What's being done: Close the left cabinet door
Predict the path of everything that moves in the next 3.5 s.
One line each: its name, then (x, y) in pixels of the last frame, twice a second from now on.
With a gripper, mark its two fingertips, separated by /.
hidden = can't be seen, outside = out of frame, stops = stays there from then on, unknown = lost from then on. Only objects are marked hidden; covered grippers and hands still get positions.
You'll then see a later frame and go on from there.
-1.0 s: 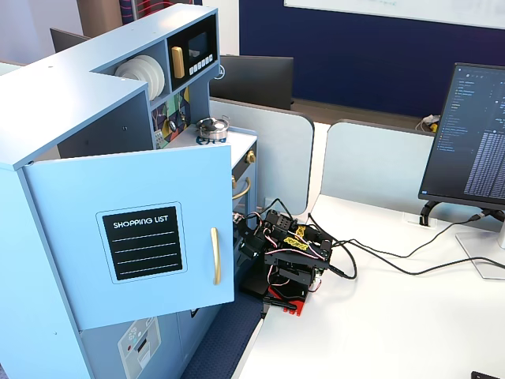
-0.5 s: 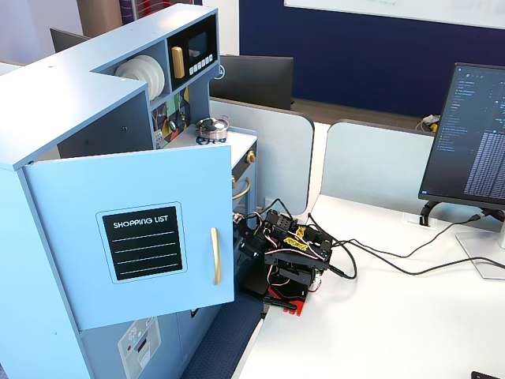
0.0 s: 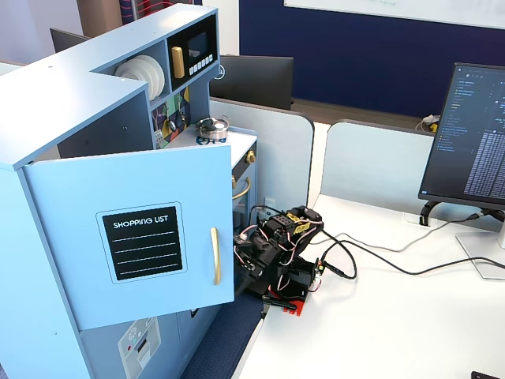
light blue cabinet door with shopping list: (139, 235) (139, 235) (139, 235) (134, 223) (109, 206) (101, 202) stops
black robot gripper: (224, 294)/(233, 298) (255, 318)/(265, 323) (250, 331)/(261, 339) (202, 301)/(213, 310) (156, 249)/(161, 259) (147, 234)/(150, 244) (185, 249)/(189, 257) (234, 270)/(238, 273)

